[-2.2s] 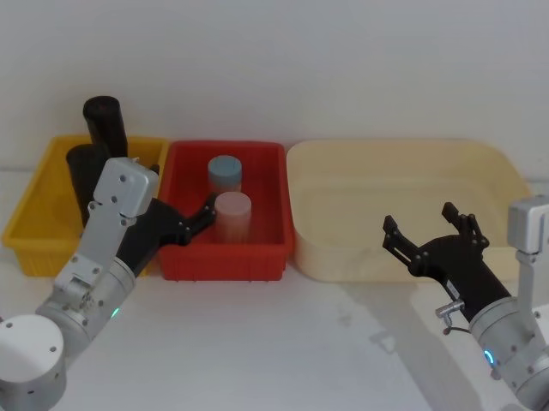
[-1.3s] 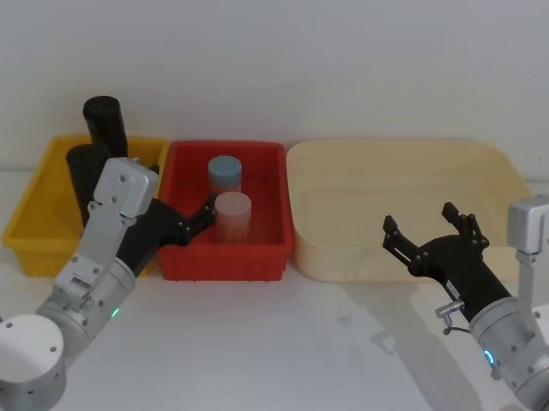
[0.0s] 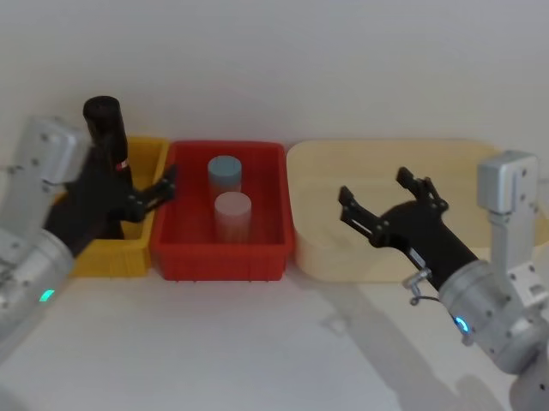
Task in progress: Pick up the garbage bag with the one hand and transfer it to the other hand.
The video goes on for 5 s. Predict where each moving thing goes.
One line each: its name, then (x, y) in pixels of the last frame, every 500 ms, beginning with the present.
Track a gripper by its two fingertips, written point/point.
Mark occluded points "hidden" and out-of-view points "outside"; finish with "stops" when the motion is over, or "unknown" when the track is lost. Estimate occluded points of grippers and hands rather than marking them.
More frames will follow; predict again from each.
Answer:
robot's left gripper: (120, 137)/(179, 169) (29, 143)/(91, 174) (20, 163)/(78, 189) (39, 166)/(93, 187) (68, 158)/(120, 177) (75, 147)/(127, 164) (72, 140)/(124, 156) (71, 138)/(124, 154) stops
robot's right gripper: (343, 193)/(399, 173) (277, 174)/(331, 152) (233, 168)/(285, 143) (222, 171)/(272, 144) (217, 177)/(267, 149) (215, 186)/(263, 158) (210, 191)/(256, 164) (200, 200)/(243, 172) (201, 206)/(242, 178) (205, 216)/(245, 188) (208, 218)/(244, 192)

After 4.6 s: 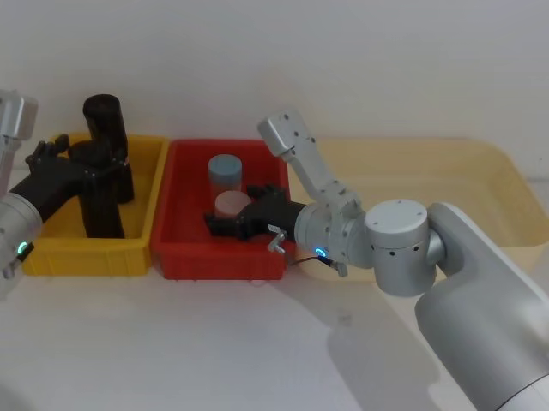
black garbage bag roll: (96, 196) (95, 194) (94, 193) (93, 181) (100, 132) (138, 83) (212, 83) (286, 83) (308, 86) (316, 90) (323, 92)
pink-lidded toothpick jar: (233, 220) (233, 220) (232, 220) (230, 214) (239, 179) (281, 144) (345, 145) (410, 147) (422, 170) (420, 199) (419, 220)
robot's left gripper: (70, 136)/(123, 152) (75, 137)/(119, 151) (83, 140)/(112, 148) (83, 138)/(112, 146) (76, 72)/(108, 81) outside/(145, 4) outside (295, 14)/(323, 25) (317, 25)/(344, 37) (323, 29)/(350, 40) (325, 30)/(352, 42)
robot's right gripper: (206, 218)/(245, 189) (210, 218)/(242, 194) (213, 216)/(239, 197) (213, 215)/(239, 196) (213, 176)/(240, 155) (264, 114)/(295, 92) (350, 103)/(386, 83) (404, 133)/(439, 116) (399, 146)/(449, 122) (377, 151)/(425, 126) (328, 149)/(373, 124)

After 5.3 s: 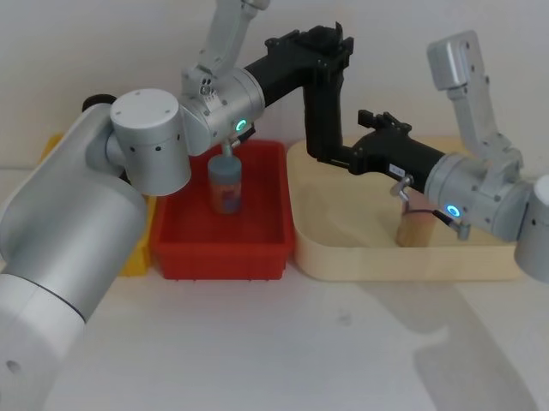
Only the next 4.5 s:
black garbage bag roll: (323, 92) (323, 92) (323, 92) (323, 92) (325, 91) (324, 91) (345, 86) (405, 80) (424, 171) (410, 170)
robot's left gripper: (326, 30)/(352, 42) (326, 30)/(353, 42) (326, 30)/(353, 42) (326, 30)/(353, 42) (326, 30)/(353, 42) (323, 29)/(356, 43) (314, 26)/(364, 48) stops
robot's right gripper: (313, 140)/(358, 116) (311, 129)/(358, 105) (301, 126)/(347, 102) (303, 121)/(336, 104) (308, 118)/(329, 107) (307, 118)/(329, 107) (326, 111)/(348, 101) (384, 104)/(408, 96) (400, 109)/(442, 97) (404, 111)/(453, 98)

